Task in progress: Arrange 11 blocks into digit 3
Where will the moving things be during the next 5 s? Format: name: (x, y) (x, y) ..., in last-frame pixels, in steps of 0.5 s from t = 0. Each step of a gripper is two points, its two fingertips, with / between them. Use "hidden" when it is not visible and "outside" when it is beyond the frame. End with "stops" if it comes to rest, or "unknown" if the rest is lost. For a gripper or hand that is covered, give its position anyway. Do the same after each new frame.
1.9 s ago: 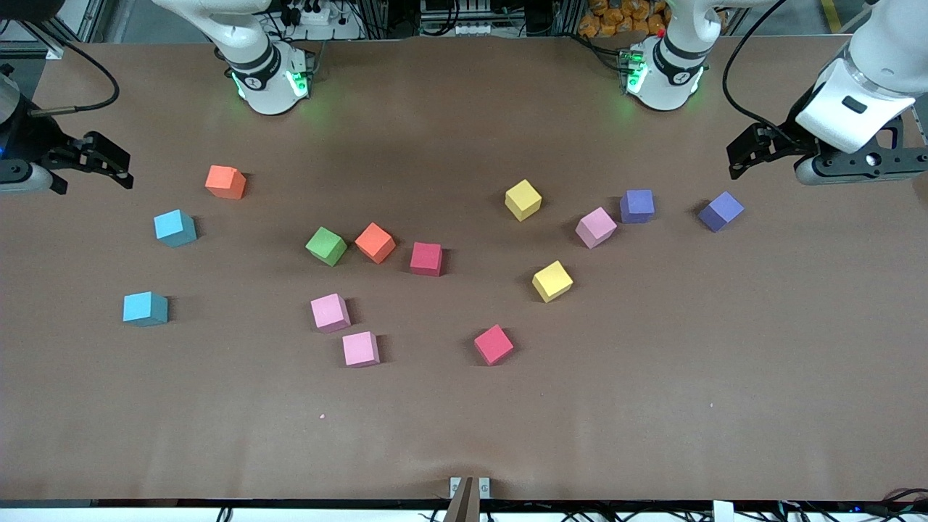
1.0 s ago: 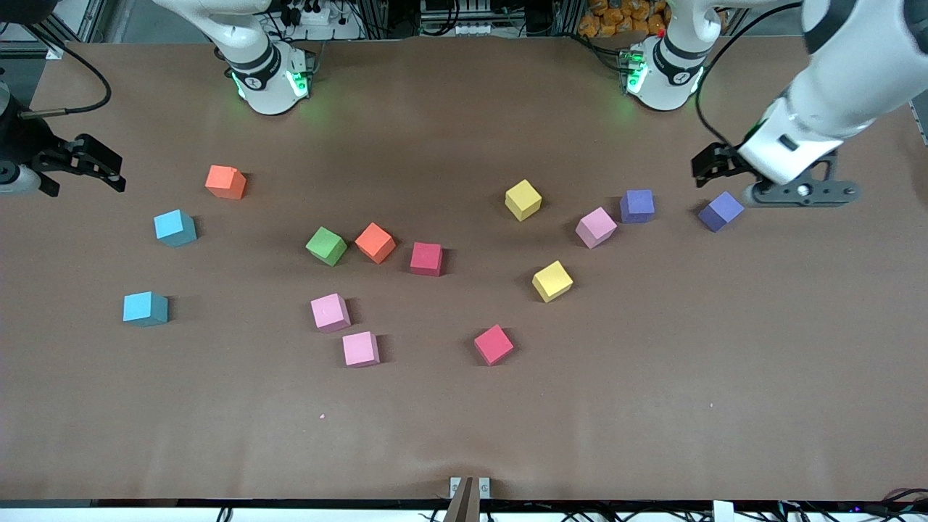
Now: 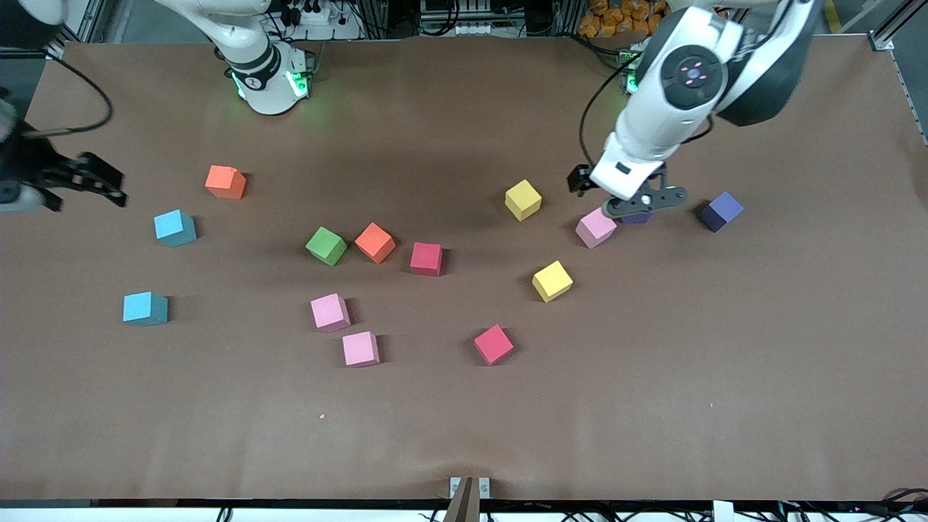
yellow cube: (522, 199) (522, 199) (522, 199) (522, 199) (522, 199) (522, 199) (507, 194) hidden (476, 146) stops
robot's left gripper: (582, 194)/(627, 185) (529, 201)/(565, 183) (508, 205)/(538, 183) (513, 205)/(542, 184) (508, 208)/(537, 187) (514, 206)/(533, 194) (499, 199)/(517, 190) (477, 173)/(497, 169) (470, 147)/(490, 148) (461, 143)/(481, 145) (461, 147)/(480, 146)
robot's right gripper: (64, 206)/(123, 202) (145, 243)/(199, 232) (204, 273)/(251, 255) (247, 271)/(288, 251) (261, 269)/(298, 248) (277, 263)/(311, 240) (297, 259)/(328, 236) (304, 260)/(333, 236) (294, 262)/(322, 236) (293, 257)/(321, 231) (306, 249)/(334, 223)

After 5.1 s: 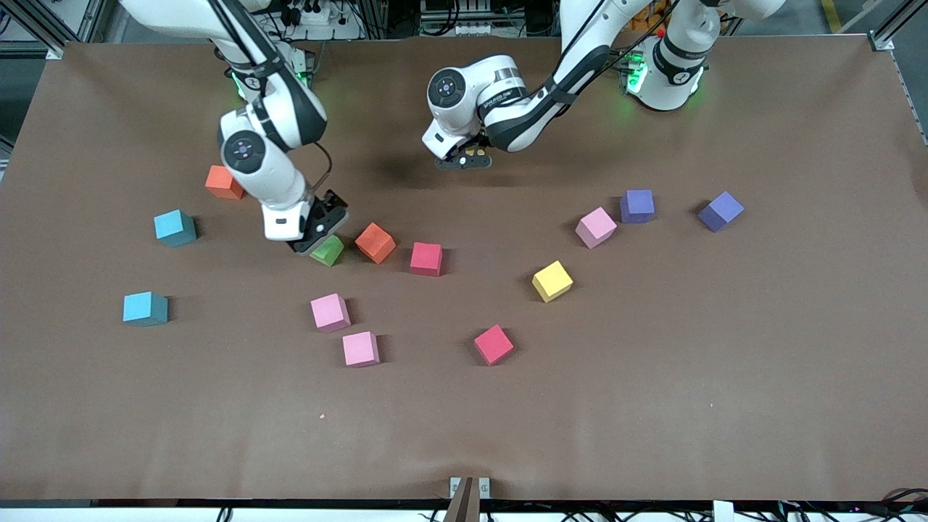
orange cube: (374, 242) (374, 242) (375, 243) (378, 243) (381, 242) (392, 228) (405, 209) (436, 166) (441, 158) stops
robot's left gripper: (462, 148)/(481, 147) (462, 152)/(482, 151) (452, 156)/(487, 154) (468, 177)/(505, 171) (495, 216)/(532, 203) (506, 233)/(543, 219) (530, 280)/(566, 263) (543, 292)/(578, 275) stops
robot's right gripper: (312, 246)/(340, 221) (337, 240)/(368, 217) (357, 242)/(387, 219) (360, 247)/(389, 224) (366, 252)/(391, 231) (367, 249)/(383, 233) (395, 218)/(407, 199) (435, 172)/(440, 153) (441, 166)/(444, 146) stops

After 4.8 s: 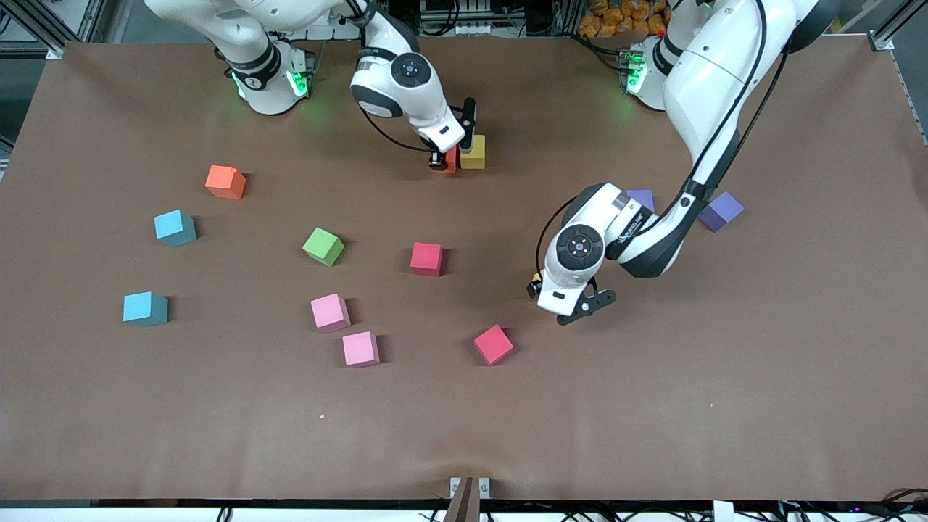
yellow cube: (551, 281) (551, 281) (551, 281) (551, 281) (554, 275) (556, 258) (554, 244) (549, 236) (539, 224) (527, 204) (519, 191)
robot's left gripper: (542, 291)/(576, 274) (542, 291)/(575, 274) (544, 291)/(574, 275) (549, 289)/(569, 278) (552, 286)/(571, 273) (559, 268)/(576, 253) (551, 248)/(566, 231) (551, 247)/(565, 229) (539, 235)/(550, 215) (531, 212)/(538, 192) (521, 201)/(524, 181)
robot's right gripper: (443, 167)/(445, 147) (445, 165)/(446, 145) (445, 165)/(446, 145) (445, 165)/(447, 145) (445, 165)/(447, 146) (446, 165)/(448, 145) (448, 165)/(450, 145) (447, 167)/(450, 142) (448, 171)/(451, 139) (435, 170)/(438, 138) (412, 177)/(415, 144)

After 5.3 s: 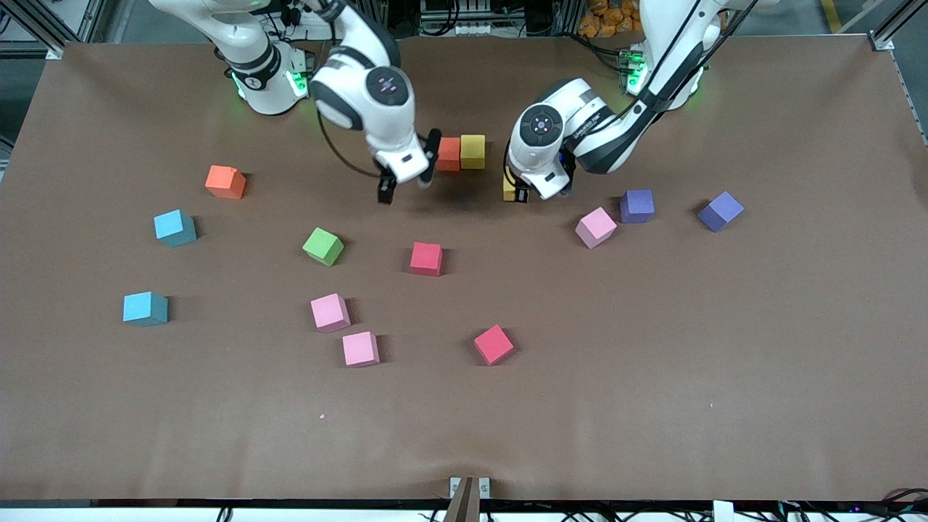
yellow cube: (516, 186) (510, 174) (504, 163) (500, 156) stops
red cube: (426, 258) (426, 258) (426, 258) (426, 258) (426, 258) (426, 258) (428, 258) (420, 257) hidden (416, 216) (429, 198)
robot's left gripper: (519, 194)/(521, 173) (513, 181)/(515, 161) (506, 169)/(506, 149) (502, 165)/(503, 146) (499, 161)/(501, 142) (498, 165)/(501, 135) (499, 169)/(501, 135) (505, 175)/(505, 141) (531, 204)/(532, 168) (568, 242)/(575, 203) (607, 260)/(628, 223)
robot's right gripper: (387, 201)/(395, 168) (372, 244)/(386, 208) (400, 260)/(409, 224) (416, 276)/(423, 241) (419, 275)/(425, 240) (422, 272)/(428, 238) (426, 272)/(430, 242) (420, 270)/(424, 251) (404, 248)/(417, 232) (402, 228)/(422, 220) (416, 194)/(438, 192)

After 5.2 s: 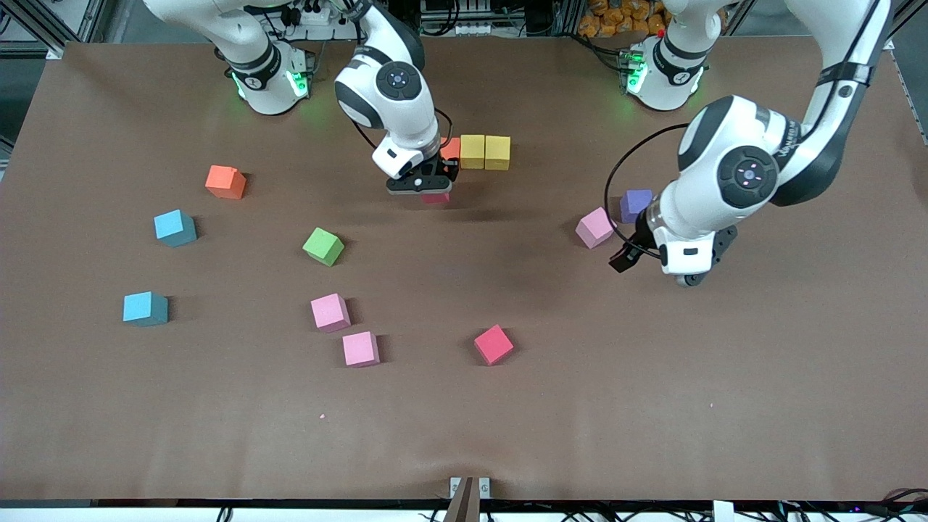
robot's left gripper: (615, 261)/(642, 227) (634, 261)/(673, 239) (635, 260)/(675, 241) (635, 262)/(677, 245) (595, 284)/(633, 263) (548, 312)/(583, 285) (518, 340)/(551, 315) (492, 350)/(523, 325) (486, 356)/(516, 330) (481, 357)/(509, 332) (481, 358)/(509, 334)
robot's right gripper: (421, 188)/(442, 187) (429, 186)/(449, 186) (436, 179)/(455, 180) (436, 177)/(455, 178) (435, 177)/(455, 178) (430, 176)/(464, 178) (414, 182)/(451, 184) (356, 231)/(396, 226) (316, 259)/(350, 237) (309, 263)/(336, 236) (318, 257)/(341, 228)

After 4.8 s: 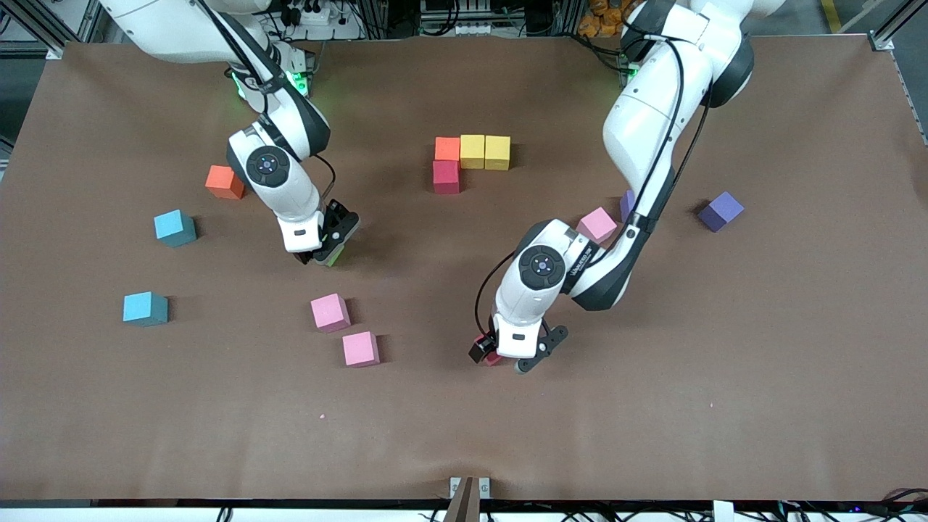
green cube: (326, 248) (326, 249) (326, 250) (326, 251) (378, 228) (424, 211) (441, 209) hidden hidden hidden hidden
red cube: (493, 344) (494, 344) (495, 344) (496, 344) (515, 329) (540, 314) (563, 301) (574, 289) (586, 279) (599, 274) (602, 270)
robot's left gripper: (481, 357)/(509, 333) (481, 359)/(509, 334) (481, 358)/(509, 334) (486, 353)/(504, 337) (499, 344)/(518, 326) (527, 326)/(546, 307) (559, 302)/(577, 282) (551, 283)/(572, 264) (578, 286)/(599, 267) (587, 284)/(607, 265) (591, 282)/(609, 261)
robot's right gripper: (316, 258)/(341, 230) (318, 258)/(341, 229) (316, 261)/(336, 235) (318, 261)/(334, 244) (373, 236)/(394, 224) (412, 208)/(436, 205) (436, 214)/(458, 213) (433, 210)/(455, 209) stops

